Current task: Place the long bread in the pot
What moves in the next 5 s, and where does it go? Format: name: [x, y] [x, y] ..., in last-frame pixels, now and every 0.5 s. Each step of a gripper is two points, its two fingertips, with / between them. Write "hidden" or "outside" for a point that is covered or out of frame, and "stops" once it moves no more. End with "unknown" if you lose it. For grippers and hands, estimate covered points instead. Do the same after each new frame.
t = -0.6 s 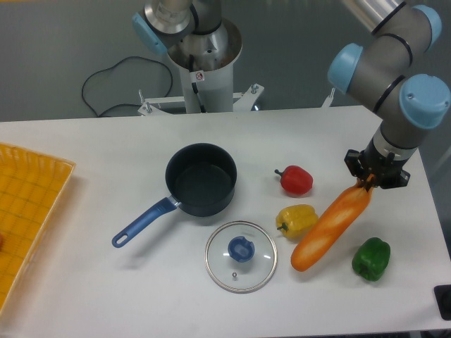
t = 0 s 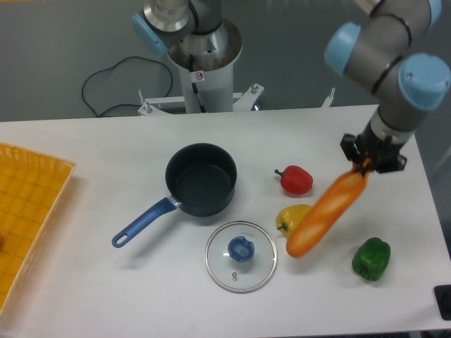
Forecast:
long orange bread: [326, 213] [298, 180] [271, 146] [257, 131] [245, 124] [226, 126] [213, 130] [214, 144] [216, 152] [216, 157] [215, 158]
gripper: [363, 175]/[357, 172] [333, 128]/[328, 126] [301, 103]/[296, 101] [277, 76]/[272, 75] [263, 73]/[257, 73] [238, 78]/[231, 78] [229, 82]/[222, 82] [230, 99]/[222, 99] [233, 108]/[225, 108] [236, 114]/[219, 114] [239, 117]/[217, 115]

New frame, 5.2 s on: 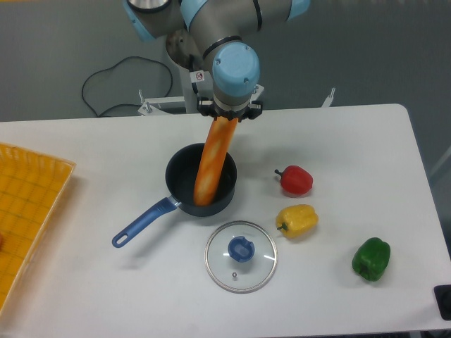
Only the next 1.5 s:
gripper: [240, 118]/[217, 117] [243, 121]/[219, 119] [270, 138]/[230, 132] [309, 189]/[267, 183]

